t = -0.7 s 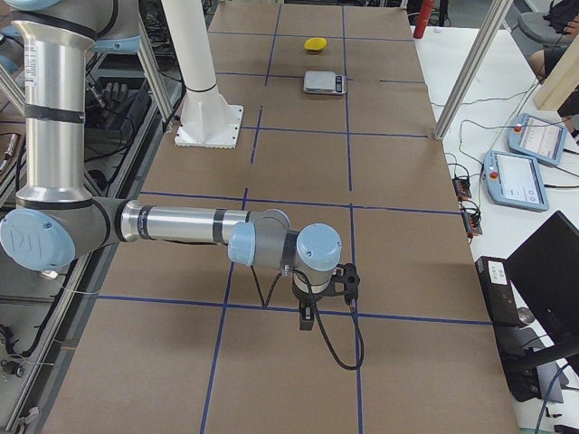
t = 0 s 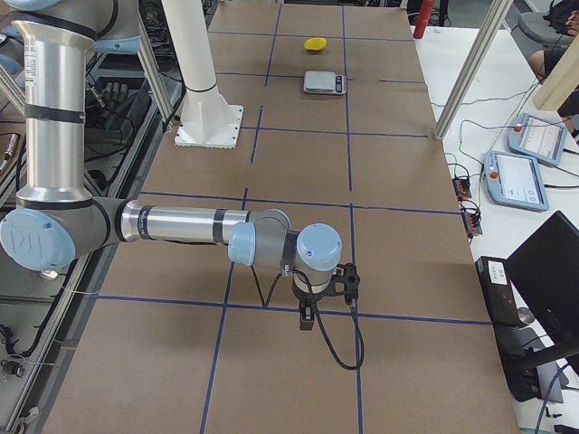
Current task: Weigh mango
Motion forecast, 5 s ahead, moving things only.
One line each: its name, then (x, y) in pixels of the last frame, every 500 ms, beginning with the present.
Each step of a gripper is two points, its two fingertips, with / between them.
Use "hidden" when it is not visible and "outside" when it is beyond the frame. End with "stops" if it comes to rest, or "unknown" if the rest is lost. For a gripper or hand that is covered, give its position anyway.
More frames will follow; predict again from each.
yellow mango: (315, 43) (315, 43) (315, 43) (315, 43) (315, 42) (314, 40) (317, 39) (329, 40) (329, 51) (327, 64) (326, 71)
right gripper: outside (328, 14)/(328, 9) (325, 24)/(325, 18) (318, 39)/(318, 34) (316, 44)/(316, 38) (314, 45)/(315, 39) (316, 45)/(317, 39) (328, 46)/(329, 40) (329, 57)/(329, 50) (327, 69)/(327, 62) (328, 70)/(328, 63)

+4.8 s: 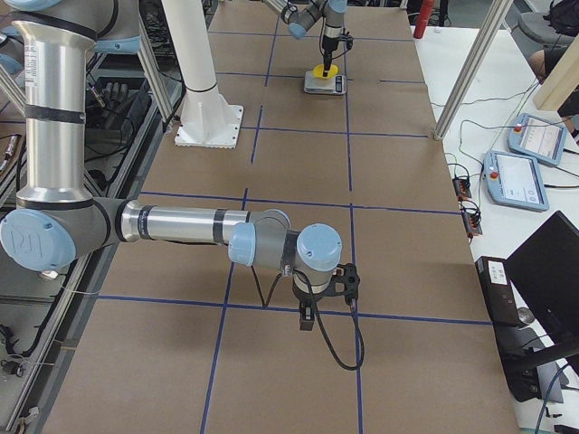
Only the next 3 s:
right gripper: (326, 77)/(326, 70) (331, 60)/(331, 54) (336, 44)/(337, 38) outside outside outside outside

